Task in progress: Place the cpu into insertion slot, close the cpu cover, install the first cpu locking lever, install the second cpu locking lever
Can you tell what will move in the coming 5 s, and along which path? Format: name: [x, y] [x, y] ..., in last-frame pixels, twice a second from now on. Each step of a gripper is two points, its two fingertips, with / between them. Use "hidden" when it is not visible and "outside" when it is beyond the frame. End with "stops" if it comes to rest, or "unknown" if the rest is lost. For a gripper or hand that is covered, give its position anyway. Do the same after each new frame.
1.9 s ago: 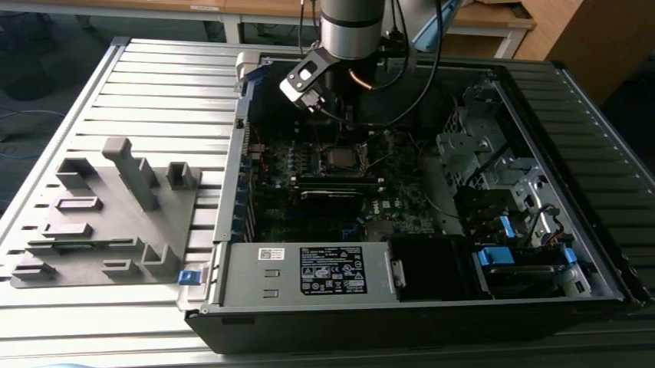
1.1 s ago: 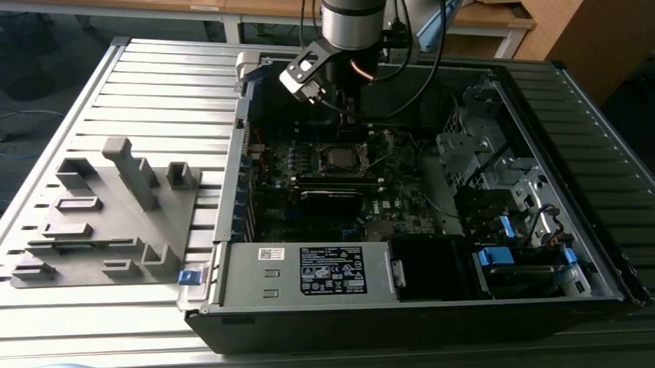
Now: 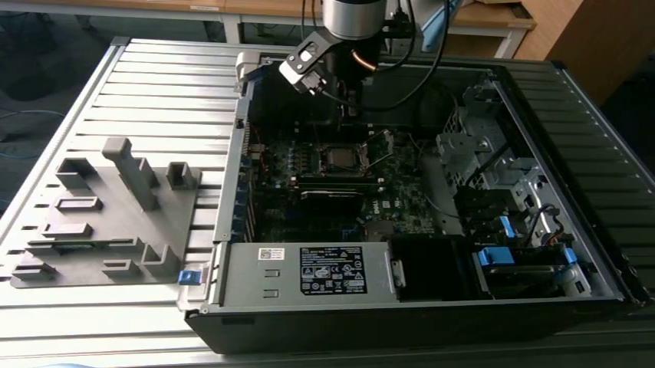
gripper: [348, 131]/[348, 131] [348, 131]/[348, 131] [349, 131]/[349, 131] [354, 131]/[354, 131] [360, 131]/[360, 131] [367, 131]/[367, 131] [373, 131]/[373, 131] [380, 131]/[380, 131] [386, 131]/[386, 131] [392, 131]/[392, 131] [398, 131]/[398, 131]

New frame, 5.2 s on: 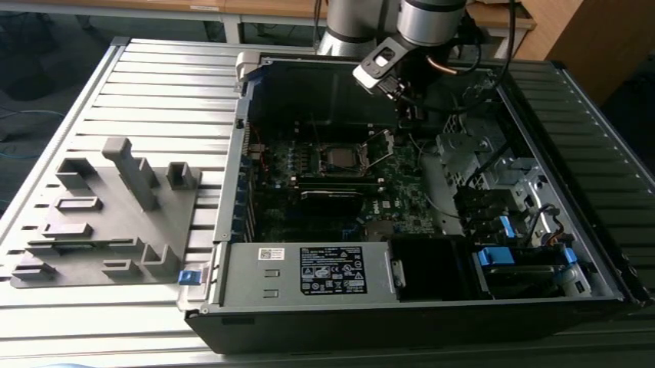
metal CPU socket cover: [378, 148] [378, 148] [378, 148] [378, 148] [378, 148] [378, 148] [378, 148] [377, 148] [374, 147] [368, 145] [355, 151]
gripper: [400, 131]/[400, 131] [404, 131]/[404, 131] [404, 134]/[404, 133] [403, 137]/[403, 137] [402, 140]/[402, 140] [402, 141]/[402, 140] [398, 141]/[398, 141] [398, 141]/[398, 141] [392, 141]/[392, 141] [380, 140]/[380, 140] [369, 140]/[369, 140]

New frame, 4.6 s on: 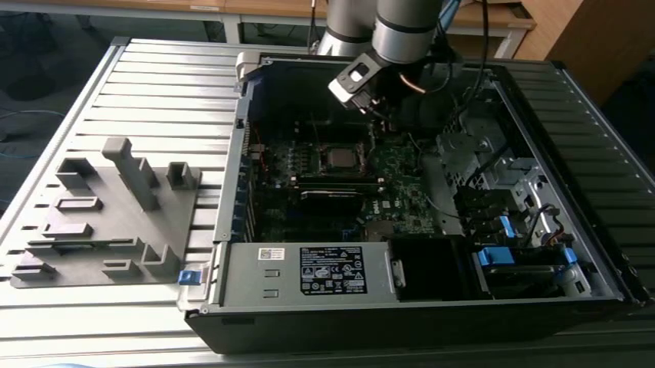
metal CPU socket cover: [366, 145] [352, 153] [343, 157] stops
gripper: [378, 140]/[378, 140] [367, 140]/[366, 140] [363, 140]/[363, 140] [363, 140]/[363, 140] [361, 141]/[361, 141] [361, 142]/[361, 142] stops

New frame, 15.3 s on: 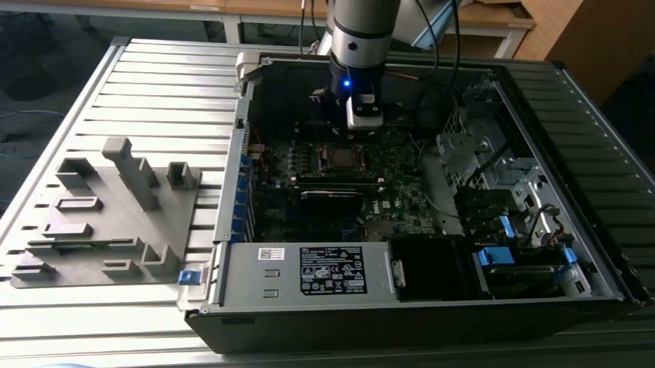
gripper: [346, 141]/[345, 141] [345, 142]/[345, 142] [345, 142]/[345, 142] [345, 143]/[344, 143] [345, 143]/[344, 143] [345, 144]/[345, 144] [343, 145]/[342, 145] [339, 146]/[339, 146] [339, 149]/[338, 149] stops

